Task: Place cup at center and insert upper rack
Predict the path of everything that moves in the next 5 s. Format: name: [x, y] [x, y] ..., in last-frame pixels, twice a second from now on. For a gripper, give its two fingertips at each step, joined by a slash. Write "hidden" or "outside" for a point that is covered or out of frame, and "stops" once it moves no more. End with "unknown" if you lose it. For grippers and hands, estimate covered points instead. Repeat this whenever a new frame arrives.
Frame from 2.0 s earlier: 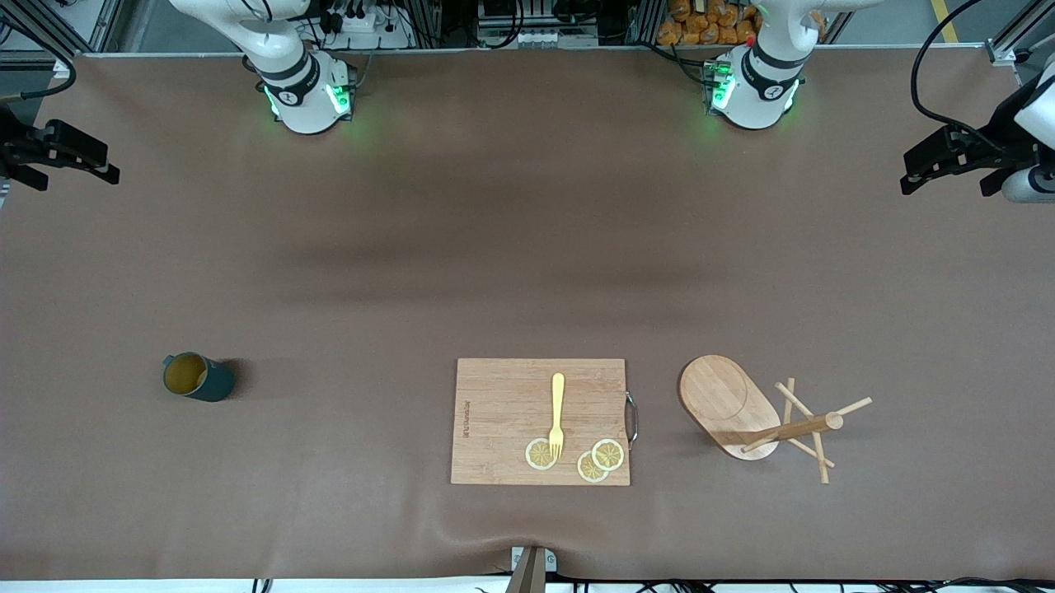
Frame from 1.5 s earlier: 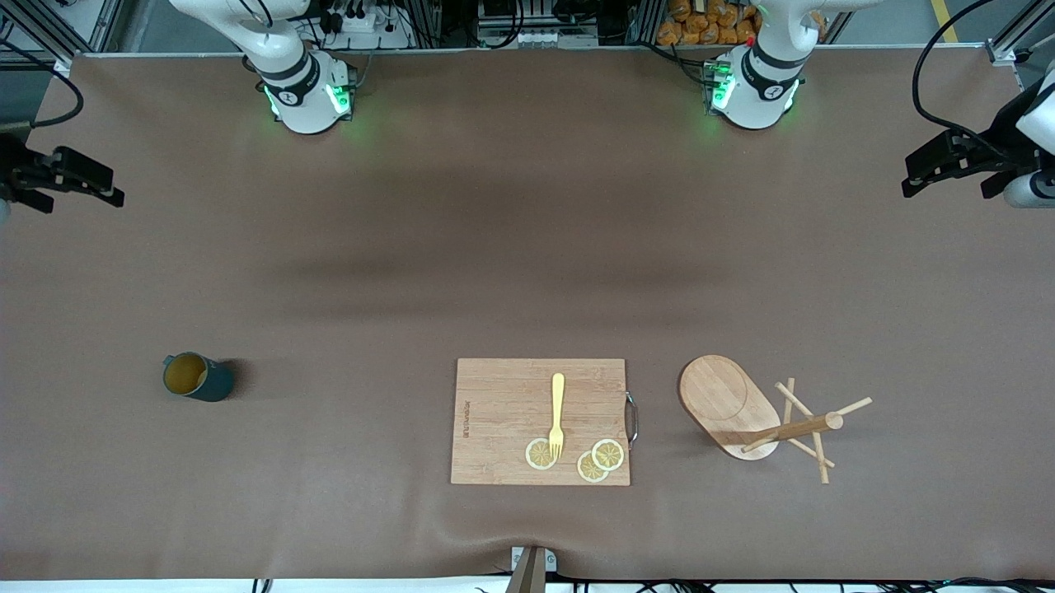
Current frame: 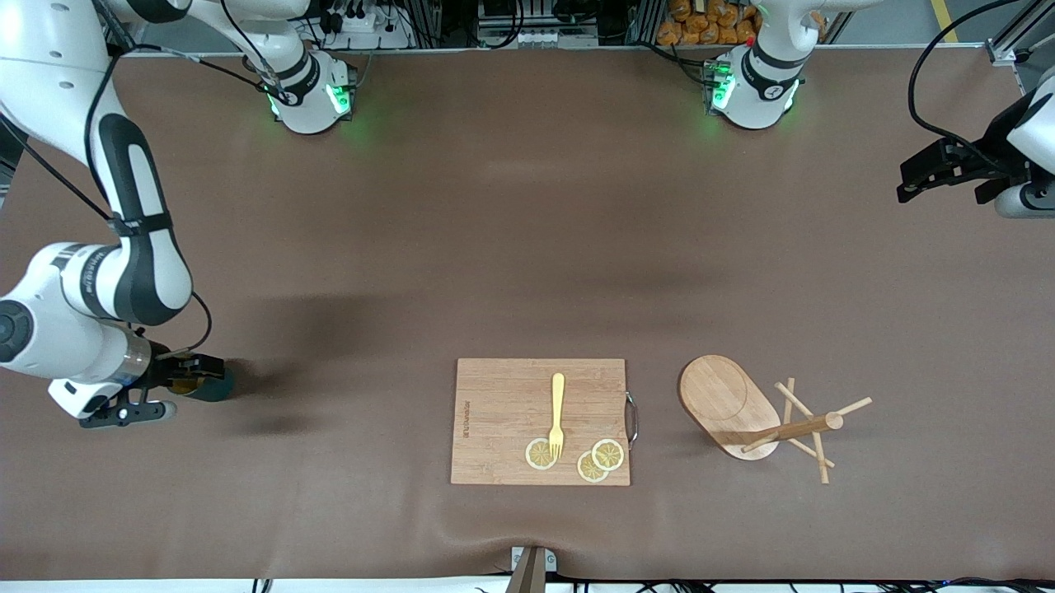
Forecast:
dark teal mug: [198, 377] [198, 377] [198, 377] [216, 375] [255, 371] [341, 339] [452, 294] [510, 246] [528, 225] stops
robot's right gripper: [168, 381]/[216, 375] [176, 380]/[223, 374] [193, 374]/[220, 370] [212, 366]/[214, 365] [254, 365]/[257, 364] [351, 333]/[354, 332] [465, 277]/[468, 276] [523, 232]/[525, 231] [544, 213]/[546, 212] stops

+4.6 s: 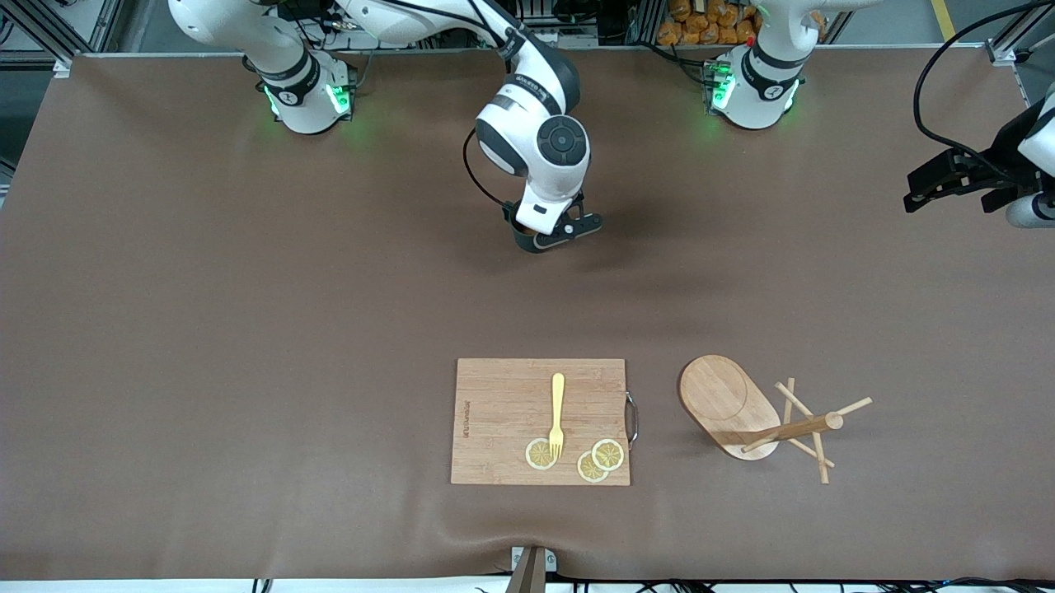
robot's left gripper: [909, 207]/[981, 206] [909, 207]/[981, 207] [908, 207]/[980, 207] [890, 214]/[961, 215] [885, 214]/[956, 215] [899, 214]/[971, 214] [867, 213]/[937, 209] [741, 190]/[805, 173] [609, 165]/[665, 139] [505, 172]/[545, 144] [479, 185]/[511, 157]
robot's right gripper: [546, 217]/[548, 216] [544, 221]/[546, 220] [535, 225]/[553, 219] [535, 230]/[561, 222] [452, 244]/[504, 224] [240, 248]/[302, 234] [89, 243]/[156, 232] [26, 244]/[98, 233] [37, 248]/[104, 236] [45, 257]/[109, 247] [47, 258]/[110, 250]

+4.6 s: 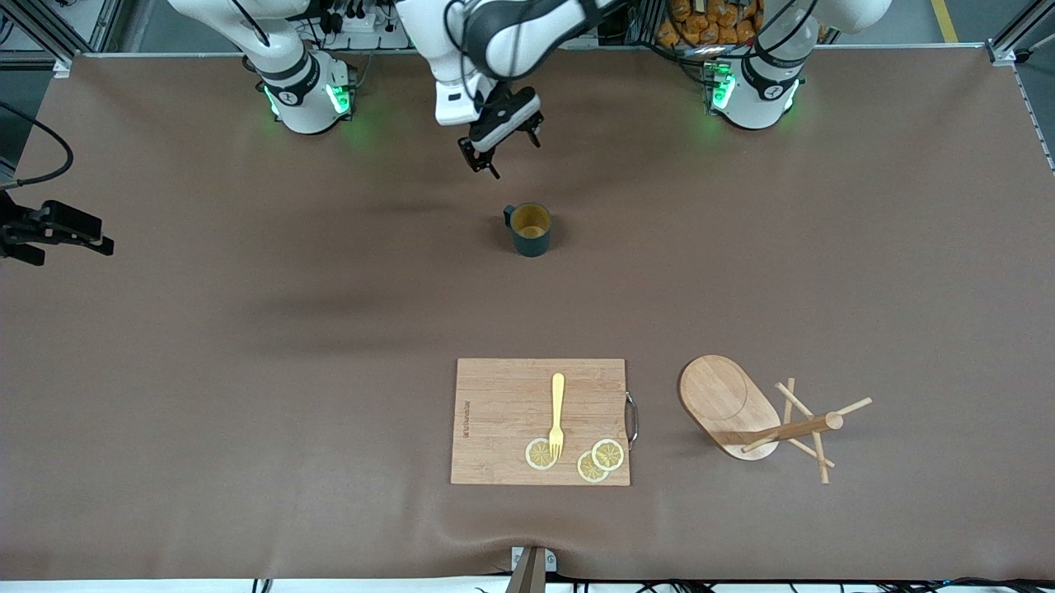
robot's left gripper: [496, 173]/[532, 145] [481, 193]/[511, 165] [481, 205]/[510, 180] [495, 226]/[520, 202] [495, 224]/[517, 202] [498, 221]/[517, 202] [501, 221]/[517, 203] [505, 225]/[519, 209] [510, 221]/[515, 215] [503, 220]/[508, 214] [488, 209]/[494, 202]

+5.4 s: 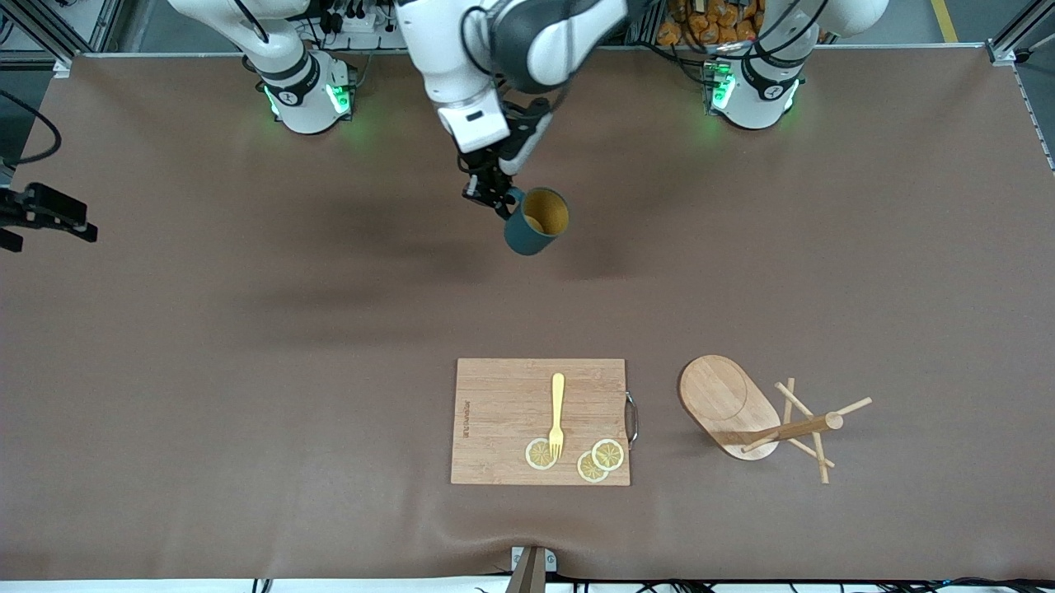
dark teal mug: [536, 221] [589, 262] [642, 303] [680, 329] [708, 345] [724, 348] [737, 348] [740, 349] [746, 354] [753, 358] [760, 365]
robot's left gripper: [503, 212]/[509, 203] [562, 247]/[567, 237] [610, 287]/[616, 275] [651, 313]/[656, 300] [686, 329]/[688, 316] [711, 328]/[714, 315] [733, 328]/[736, 316] [743, 330]/[745, 319] [751, 336]/[753, 324] [760, 339]/[761, 328] [774, 347]/[773, 336]
robot's right gripper: [20, 242]/[90, 234] [18, 177]/[88, 168] [30, 149]/[100, 139] [39, 179]/[107, 169] [44, 190]/[112, 181] [44, 214]/[112, 205] [46, 218]/[115, 208] [43, 220]/[113, 210] [42, 225]/[112, 215] [49, 231]/[119, 221] [50, 232]/[120, 222]

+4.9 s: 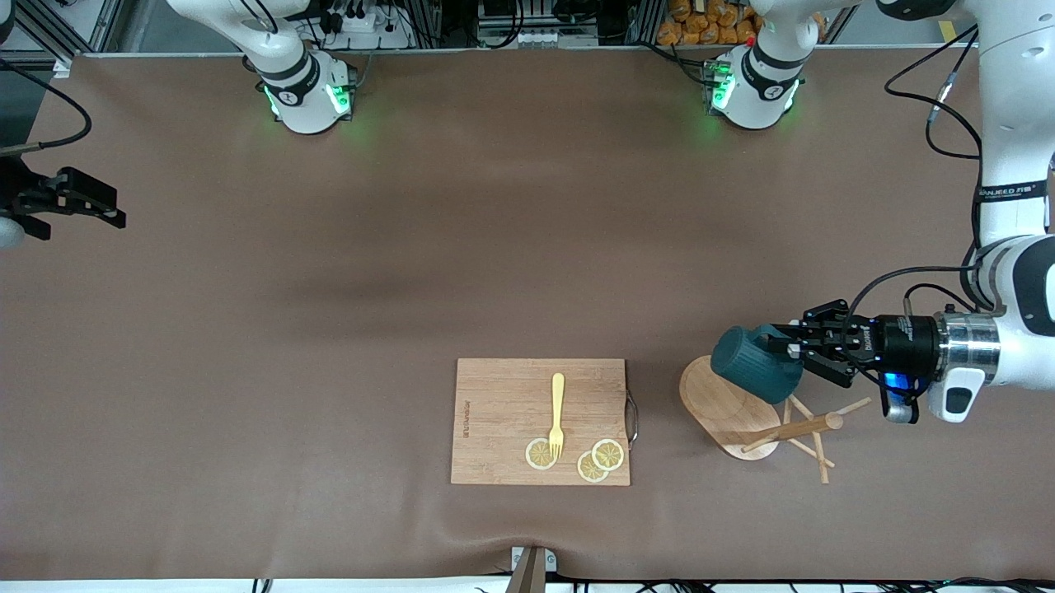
dark teal mug: [758, 362] [765, 370] [768, 377] [772, 383] [776, 386] [778, 389] stops
robot's left gripper: [768, 343]/[768, 332] [777, 352]/[776, 341] [785, 358]/[783, 347] [786, 364]/[784, 353] [795, 369]/[792, 357] [796, 371]/[792, 360] [799, 374]/[795, 363] [795, 375]/[791, 364] [795, 376]/[791, 365] [797, 377]/[793, 367] [813, 395]/[796, 355]

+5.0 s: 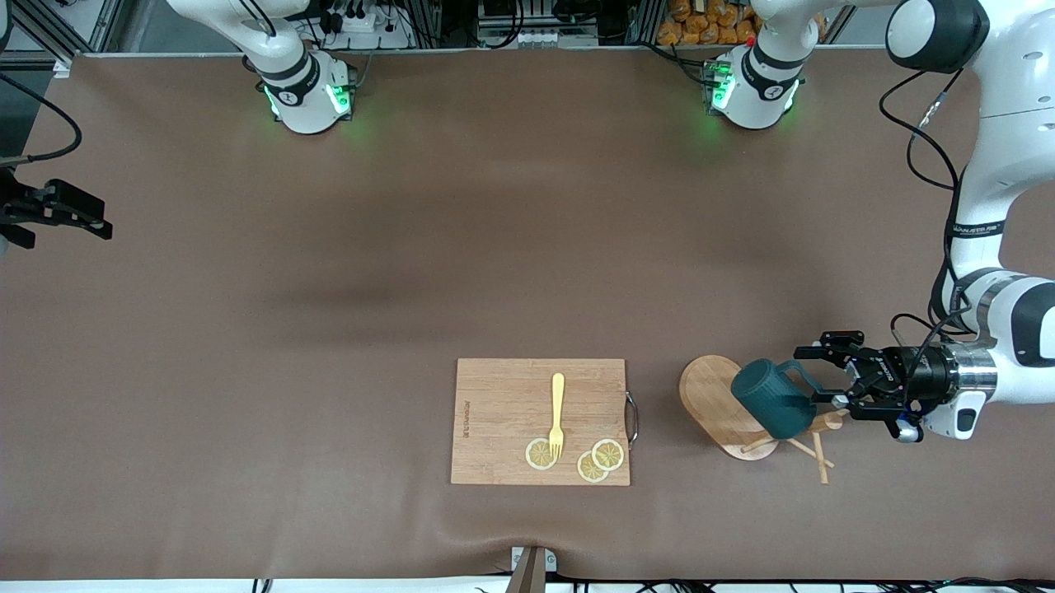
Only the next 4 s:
robot's left gripper: [813, 395]/[797, 355] [850, 392]/[824, 342] [893, 364]/[862, 315] [890, 314]/[881, 276] [895, 270]/[924, 243] [897, 259]/[957, 247] [907, 257]/[971, 247] [910, 227]/[978, 222] [902, 207]/[971, 202]
robot's right gripper: [35, 240]/[107, 232] [43, 232]/[113, 227] [48, 225]/[118, 220] [60, 228]/[126, 221] [55, 228]/[120, 222] [53, 227]/[118, 222] [55, 227]/[120, 221] [60, 228]/[125, 222] [67, 229]/[132, 221]

